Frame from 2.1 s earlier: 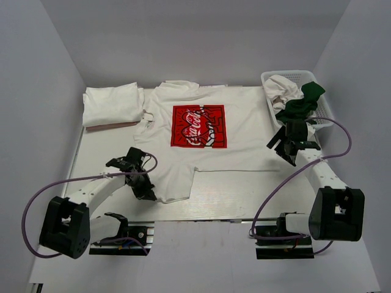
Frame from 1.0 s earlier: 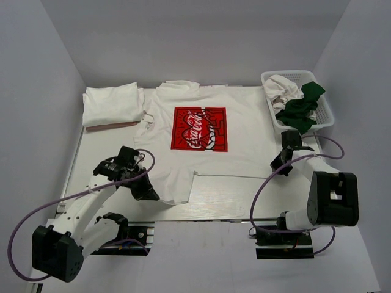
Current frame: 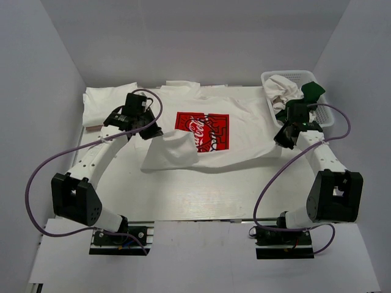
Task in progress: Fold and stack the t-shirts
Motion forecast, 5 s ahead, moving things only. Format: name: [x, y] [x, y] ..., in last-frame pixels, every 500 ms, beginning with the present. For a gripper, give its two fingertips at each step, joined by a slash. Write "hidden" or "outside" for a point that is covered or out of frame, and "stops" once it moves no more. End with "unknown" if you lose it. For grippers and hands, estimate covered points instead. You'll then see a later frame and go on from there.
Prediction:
white t-shirt with red print: [206, 128] [205, 123] [205, 120] [205, 119] [205, 119] [205, 119] [203, 125] [199, 138] [194, 151] [192, 158] [192, 158]
robot's left gripper: [162, 133]/[162, 133] [158, 110]/[158, 110] [159, 103]/[159, 103] [159, 96]/[159, 96] [149, 93]/[167, 90] [152, 132]/[169, 127] [150, 153]/[166, 145] [134, 177]/[152, 167] [143, 160]/[161, 151] [143, 157]/[160, 149] [140, 151]/[157, 143]
robot's right gripper: [278, 143]/[278, 143] [276, 133]/[276, 133] [275, 126]/[275, 126] [269, 121]/[271, 122] [262, 111]/[274, 117] [246, 135]/[263, 141] [243, 150]/[260, 156] [240, 171]/[257, 176] [238, 169]/[255, 174] [238, 164]/[255, 170] [236, 126]/[253, 132]

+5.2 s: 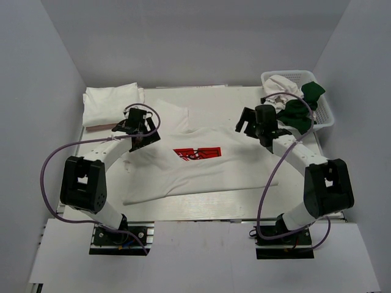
robot's left gripper: [138, 147]/[156, 140] [147, 109]/[164, 105] [148, 134]/[166, 133] [152, 143]/[163, 143] [159, 142]/[159, 142] [165, 134]/[165, 134] [156, 129]/[172, 131] [155, 99]/[172, 98] [154, 102]/[170, 101] [158, 99]/[171, 98] [166, 99]/[166, 99]
robot's right gripper: [238, 126]/[254, 131] [238, 125]/[256, 129] [237, 123]/[255, 125] [239, 129]/[257, 131] [240, 130]/[258, 131] [242, 130]/[260, 132] [243, 131]/[261, 132] [239, 121]/[257, 124] [242, 122]/[259, 124] [241, 124]/[258, 126] [243, 123]/[259, 128]

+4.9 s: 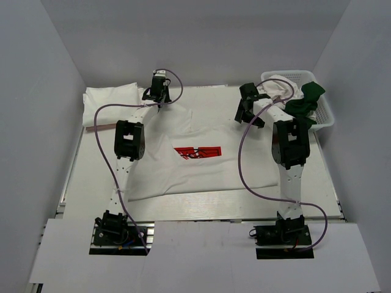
white t-shirt with red print: [193, 156] [193, 156] [193, 156] [193, 157] [193, 158] [195, 160] [197, 164] [194, 170] stops
robot's left gripper: [166, 98]/[166, 98] [165, 101]/[165, 101] [165, 100]/[165, 100] [162, 104]/[162, 104] [148, 115]/[148, 115] [139, 112]/[139, 112] [136, 156]/[136, 156] [128, 191]/[129, 191] [117, 175]/[132, 159] [146, 159]/[162, 150] [158, 162]/[169, 156]
robot's right gripper: [242, 123]/[259, 127] [243, 122]/[258, 128] [243, 119]/[256, 125] [250, 126]/[250, 126] [258, 127]/[258, 127] [258, 123]/[258, 123] [260, 131]/[260, 131] [265, 157]/[280, 163] [263, 146]/[282, 154] [217, 151]/[233, 151] [213, 157]/[229, 156]

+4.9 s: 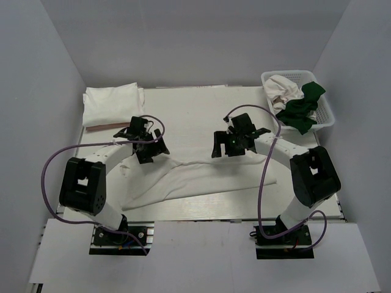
white t-shirt with red print: [192, 172] [192, 172] [192, 172] [192, 172] [192, 172] [202, 156] [218, 139] [219, 138] [220, 138] [212, 138] [206, 138]
robot's left gripper: [154, 160]/[169, 153] [168, 165]/[168, 165] [182, 190]/[182, 190] [156, 168]/[175, 163] [139, 175]/[156, 165] [147, 152]/[163, 143] [187, 101]/[198, 94] [194, 94]/[204, 88] [194, 92]/[207, 88] [195, 106]/[208, 101] [197, 98]/[208, 91]
robot's right gripper: [212, 156]/[228, 155] [216, 153]/[232, 152] [221, 154]/[238, 153] [200, 155]/[215, 149] [196, 172]/[209, 163] [210, 162]/[227, 156] [222, 167]/[240, 163] [230, 160]/[248, 160] [234, 173]/[252, 173] [211, 182]/[226, 177] [205, 188]/[217, 179]

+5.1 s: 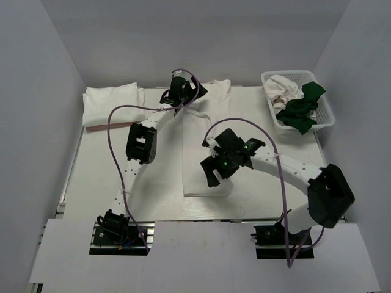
robot's left gripper: [194, 97]/[206, 91] [183, 92]/[198, 88] [177, 146]/[192, 142] [181, 147]/[197, 145] [206, 133]/[222, 133] [213, 142]/[228, 142] [213, 141]/[227, 142] [184, 144]/[202, 144] [170, 198]/[188, 195] [177, 198]/[190, 196] [186, 198]/[186, 198]
robot's right gripper: [209, 185]/[222, 175] [226, 187]/[231, 184] [220, 183]/[220, 183] [217, 198]/[233, 189] [225, 189]/[244, 183] [207, 193]/[220, 183] [212, 200]/[224, 190] [222, 175]/[240, 173] [227, 189]/[245, 191] [229, 192]/[233, 192] [227, 194]/[227, 194]

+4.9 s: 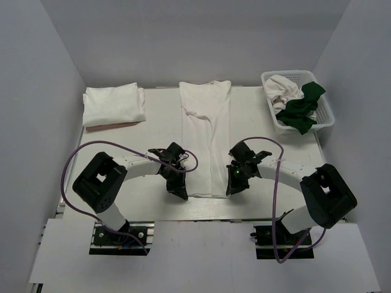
white t-shirt with red print: [206, 138] [206, 133] [205, 120] [205, 118] [205, 118] [205, 118] [205, 118] [205, 118] [204, 120] [200, 132] [198, 139]
robot's left gripper: [187, 198]/[187, 198] [188, 179]/[188, 179] [188, 134]/[188, 134] [189, 124]/[189, 124] [184, 123]/[192, 120] [166, 121]/[183, 114] [176, 143]/[189, 138] [181, 150]/[184, 149] [183, 151]/[183, 151] [177, 154]/[177, 154] [172, 145]/[172, 145]
robot's right gripper: [227, 194]/[227, 194] [227, 179]/[227, 179] [224, 133]/[224, 133] [226, 119]/[226, 119] [222, 121]/[225, 121] [214, 120]/[230, 123] [219, 138]/[235, 141] [219, 150]/[232, 155] [226, 151]/[226, 151] [230, 149]/[230, 149] [224, 138]/[224, 138]

